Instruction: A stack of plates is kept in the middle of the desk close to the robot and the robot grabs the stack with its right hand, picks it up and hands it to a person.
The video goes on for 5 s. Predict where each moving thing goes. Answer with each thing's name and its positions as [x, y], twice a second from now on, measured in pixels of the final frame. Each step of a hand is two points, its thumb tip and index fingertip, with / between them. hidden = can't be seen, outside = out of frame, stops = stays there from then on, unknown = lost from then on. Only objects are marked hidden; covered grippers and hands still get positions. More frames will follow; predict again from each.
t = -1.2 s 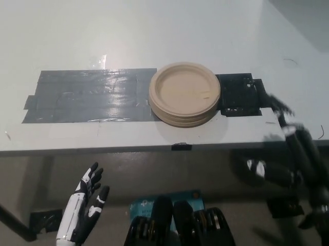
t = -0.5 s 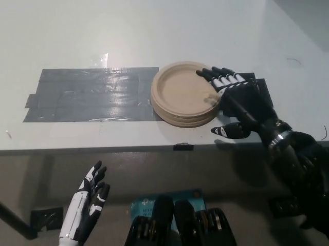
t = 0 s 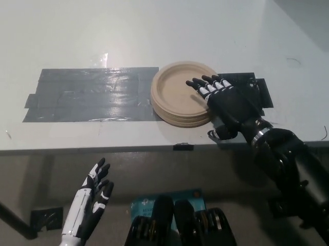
stack of beige plates: [186, 94] [186, 94] [183, 89] [183, 84] [186, 83] [185, 76] [190, 74] [191, 74] [195, 51] hidden hidden
left robot hand: [112, 182]/[104, 158] [110, 182]/[104, 158] [111, 180]/[105, 156] [113, 178]/[107, 154] [115, 179]/[108, 154] [117, 179]/[109, 152] [119, 177]/[111, 150] [120, 178]/[111, 150] [121, 179]/[111, 150] [122, 180]/[111, 150] [118, 179]/[111, 152]
right robot hand: [209, 133]/[186, 83] [202, 126]/[177, 81] [191, 119]/[177, 86] [185, 114]/[179, 89] [183, 110]/[181, 87] [179, 102]/[181, 79] [183, 100]/[186, 78] [185, 100]/[186, 78] [189, 90]/[181, 54] [189, 97]/[181, 41] [209, 148]/[220, 85]
human hand: outside outside outside outside outside outside [198, 51]/[186, 58] [194, 53]/[180, 57] [196, 33]/[179, 34] outside outside

